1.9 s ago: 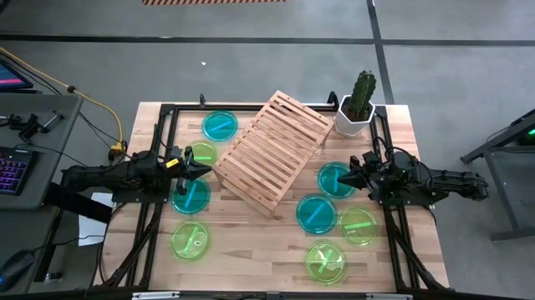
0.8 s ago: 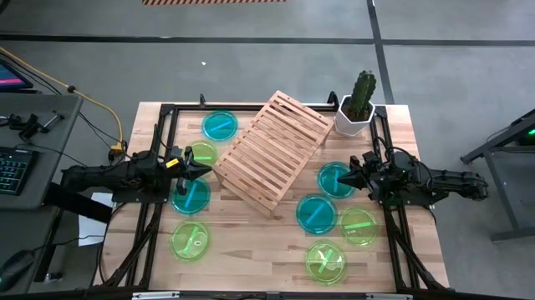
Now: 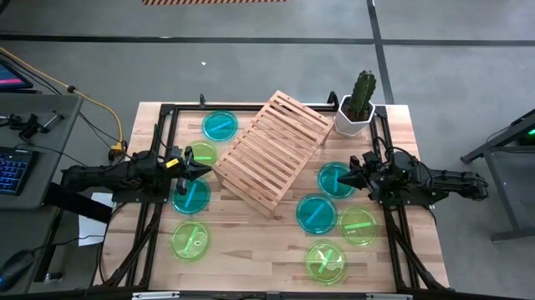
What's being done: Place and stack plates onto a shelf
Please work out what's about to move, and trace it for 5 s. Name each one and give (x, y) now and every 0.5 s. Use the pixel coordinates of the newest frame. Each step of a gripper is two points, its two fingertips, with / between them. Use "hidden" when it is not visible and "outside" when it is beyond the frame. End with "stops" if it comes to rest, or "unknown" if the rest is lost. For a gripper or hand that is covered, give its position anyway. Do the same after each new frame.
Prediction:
teal plate: (337, 180) (337, 180) (337, 180) (337, 180) (337, 180) (337, 180) (337, 180) (337, 180) (337, 180) (337, 180) (349, 177)
robot's right gripper: (338, 180)/(338, 180) (338, 180)/(338, 180) (341, 150)/(341, 150) (348, 140)/(348, 140) (345, 185)/(351, 184) (352, 190)/(360, 191) (350, 188)/(359, 190) (348, 187)/(357, 189) (356, 187)/(356, 188) (357, 180)/(357, 180) (365, 166)/(365, 166)

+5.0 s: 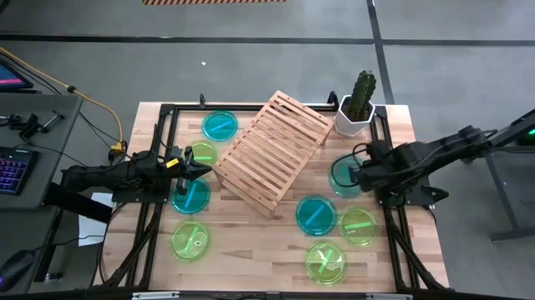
teal plate: (349, 177) (337, 182) (314, 148) (291, 115) stops
robot's left gripper: (212, 169)/(212, 169) (212, 169)/(212, 169) (212, 169)/(212, 169) (212, 169)/(212, 169) (212, 169)/(212, 169) (212, 169)/(212, 169) (212, 169)/(212, 169) (211, 167)/(211, 167) (203, 141)/(203, 142) (191, 126)/(198, 128) (189, 140)/(195, 143)
robot's right gripper: (365, 166)/(365, 166) (351, 164)/(351, 164) (320, 115)/(320, 115) (309, 106)/(309, 106) (310, 109)/(310, 109) (315, 108)/(320, 107) (322, 129)/(328, 123) (308, 158)/(313, 153) (301, 152)/(305, 147) stops

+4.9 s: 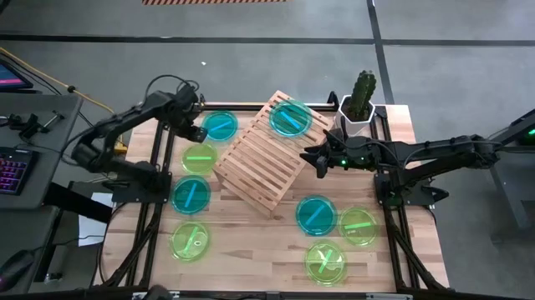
green plate: (200, 157) (200, 157) (200, 158) (200, 158) (200, 159) (198, 155) (196, 147) (200, 123) (224, 112) (247, 146) (259, 157)
robot's left gripper: (190, 140)/(196, 142) (192, 137)/(197, 141) (194, 139)/(198, 143) (195, 141)/(199, 145) (196, 142)/(198, 146) (195, 143)/(196, 145) (191, 135)/(191, 135) (185, 105)/(185, 105) (203, 96)/(203, 96) (243, 137)/(243, 137) (241, 145)/(241, 145)
robot's right gripper: (301, 154)/(305, 150) (302, 155)/(306, 150) (302, 155)/(306, 150) (302, 155)/(306, 150) (302, 155)/(306, 150) (302, 154)/(307, 150) (303, 155)/(307, 151) (303, 156)/(308, 151) (301, 152)/(305, 148) (299, 146)/(302, 141) (311, 139)/(314, 134)

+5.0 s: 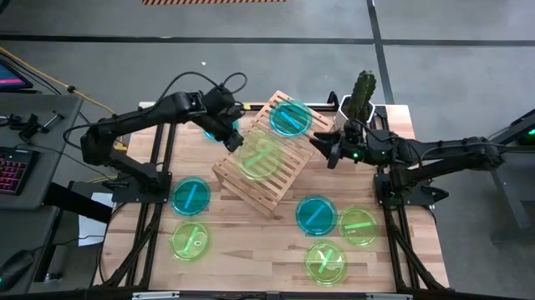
robot's left gripper: (241, 145)/(241, 145) (243, 145)/(243, 145) (241, 131)/(244, 135) (227, 119)/(227, 125) (217, 119)/(217, 125) stops
robot's right gripper: (311, 139)/(314, 134) (311, 138)/(315, 134) (311, 137)/(315, 133) (310, 142)/(313, 137) (310, 150)/(313, 143) (335, 182)/(340, 177) (339, 208)/(345, 204) (334, 208)/(340, 205) (331, 207)/(338, 203) (330, 209)/(335, 206) (332, 206)/(332, 206)

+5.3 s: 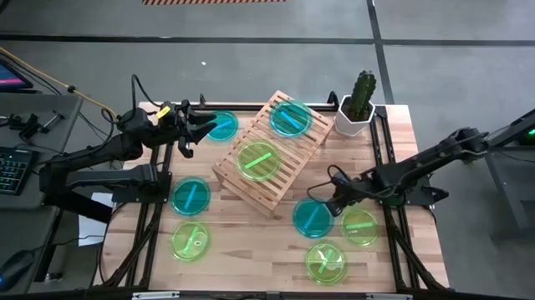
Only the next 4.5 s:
teal plate: (313, 217) (313, 217) (313, 217) (313, 217) (312, 219) (315, 223) (318, 232) (288, 136) (292, 115) (292, 116)
robot's right gripper: (331, 202)/(331, 202) (332, 204)/(332, 204) (330, 211)/(336, 207) (326, 212)/(331, 209) (329, 210)/(329, 210) (331, 210)/(331, 210) (330, 213)/(330, 213) (311, 132)/(311, 132) (313, 116)/(313, 116) (312, 117)/(313, 117)

